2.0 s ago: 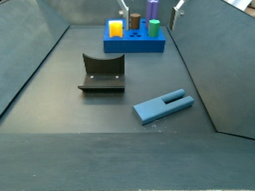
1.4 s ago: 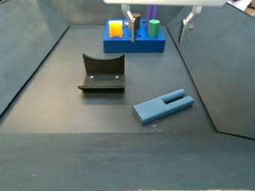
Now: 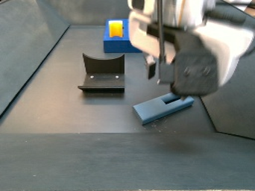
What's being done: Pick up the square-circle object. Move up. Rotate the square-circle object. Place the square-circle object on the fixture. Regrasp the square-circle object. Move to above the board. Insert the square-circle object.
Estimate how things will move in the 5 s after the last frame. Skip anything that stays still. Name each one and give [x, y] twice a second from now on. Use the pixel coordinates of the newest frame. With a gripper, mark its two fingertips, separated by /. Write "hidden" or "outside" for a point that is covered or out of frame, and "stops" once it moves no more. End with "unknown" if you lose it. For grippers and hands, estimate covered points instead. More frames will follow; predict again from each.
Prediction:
light blue two-pronged square-circle object: [163, 106] [163, 106] [163, 106] [163, 106] [161, 108] [161, 109] [162, 109] [165, 93] [164, 67] [166, 61] [166, 61]
gripper: [152, 79]/[181, 97] [152, 93]/[176, 113] [151, 97]/[174, 117] [152, 99]/[174, 119] [158, 104]/[168, 113] [157, 105]/[167, 114] [158, 107]/[169, 116] [161, 92]/[172, 102] [158, 63]/[169, 70] [160, 59]/[168, 67] [163, 60]/[165, 68]

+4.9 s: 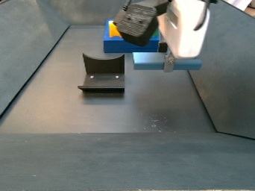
light blue two-pronged square-circle object: [167, 61] [166, 62] [166, 63] [166, 63] [166, 64] [165, 67] [164, 75] [162, 85] [161, 89] [159, 92] [159, 92]
gripper: [162, 60]/[166, 68] [164, 60]/[163, 68] [167, 60]/[160, 67] [169, 61]/[158, 66] [171, 63]/[157, 65] [171, 64]/[156, 64] [169, 77]/[155, 78] [166, 90]/[153, 90] [173, 88]/[144, 89] [177, 73]/[146, 73] [181, 59]/[148, 62]

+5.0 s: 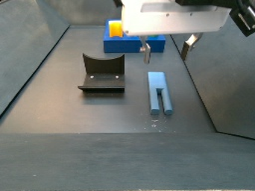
gripper: [181, 59]/[148, 62] [177, 59]/[151, 68] [172, 57]/[155, 71] [167, 56]/[161, 73] [161, 55]/[168, 74] [156, 55]/[173, 73] [152, 57]/[178, 72] [149, 59]/[181, 69] [147, 62]/[181, 66] [148, 65]/[181, 66] [147, 78]/[177, 79]

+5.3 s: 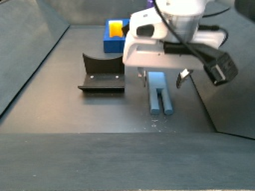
light blue two-pronged square-circle object: [159, 92] [160, 89] [162, 83] [165, 68] [169, 49] [167, 36] [148, 43] [131, 49] [120, 46] [112, 36] [105, 27]
gripper: [146, 85]/[175, 86] [150, 92]/[168, 93] [153, 85]/[167, 85] [155, 70]/[170, 71] [158, 51]/[175, 52] [159, 33]/[176, 34] [138, 46]/[153, 47] [122, 51]/[136, 52] [109, 50]/[122, 51] [94, 23]/[109, 24] [94, 17]/[110, 18]

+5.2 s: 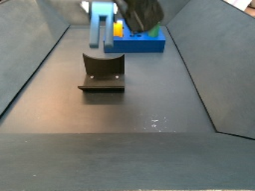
light blue two-pronged square-circle object: [102, 23] [103, 51] [103, 60] stops
gripper: [95, 20]/[110, 21] [96, 48]/[110, 48] [96, 62]/[109, 62] [89, 62]/[117, 62] [84, 43]/[115, 43] [85, 28]/[118, 28] [100, 28]/[133, 29] [117, 32]/[149, 34] [131, 38]/[157, 43] [133, 41]/[155, 46] [134, 43]/[152, 46]

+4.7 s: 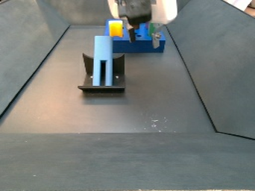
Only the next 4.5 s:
gripper: [134, 42]/[154, 46] [135, 44]/[150, 46] [138, 46]/[146, 41] [142, 49]/[143, 39] [144, 50]/[144, 38] [143, 50]/[145, 38] [132, 49]/[134, 37] [124, 49]/[124, 37] [120, 49]/[118, 38] [116, 49]/[113, 38]

